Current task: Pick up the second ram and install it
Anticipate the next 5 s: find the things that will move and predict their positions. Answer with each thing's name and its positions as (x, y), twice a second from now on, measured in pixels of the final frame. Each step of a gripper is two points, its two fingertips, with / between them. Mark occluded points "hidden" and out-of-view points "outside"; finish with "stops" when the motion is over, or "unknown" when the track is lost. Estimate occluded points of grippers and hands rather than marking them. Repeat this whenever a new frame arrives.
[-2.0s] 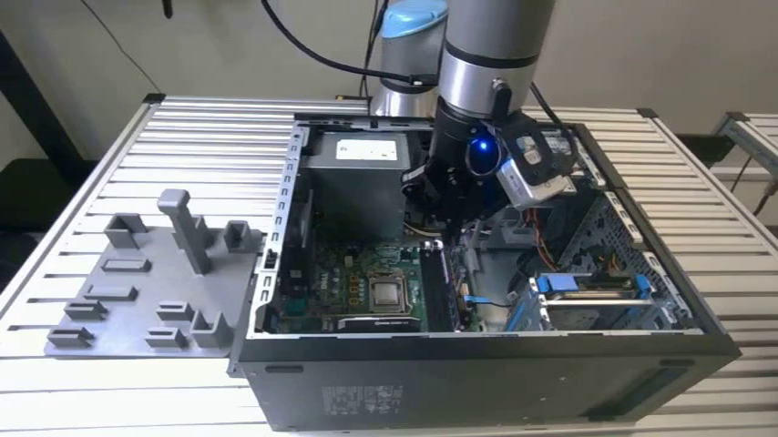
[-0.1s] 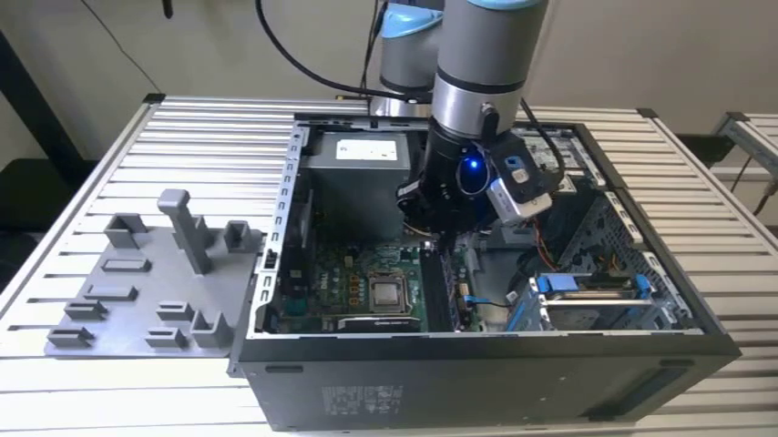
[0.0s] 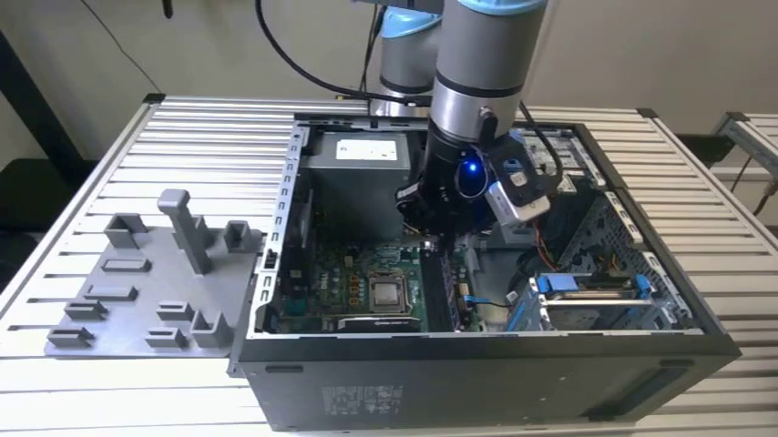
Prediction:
RAM stick: (446, 255) (444, 261) (442, 266) (440, 272) (437, 277) (435, 281) stops
gripper: (445, 251)/(442, 251) (443, 256)/(440, 256) (442, 260)/(439, 260) (439, 264)/(436, 264) (437, 269)/(433, 269) (435, 273)/(432, 273) stops

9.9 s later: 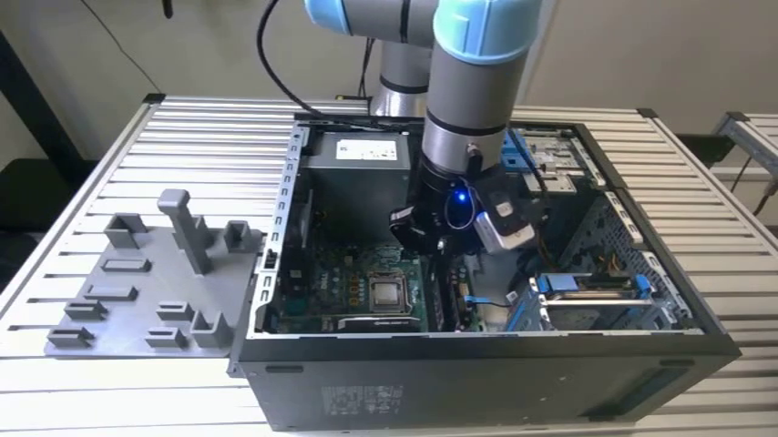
gripper: (444, 270)/(430, 270) (447, 259)/(432, 259) (449, 254)/(434, 254) (445, 254)/(437, 255) stops

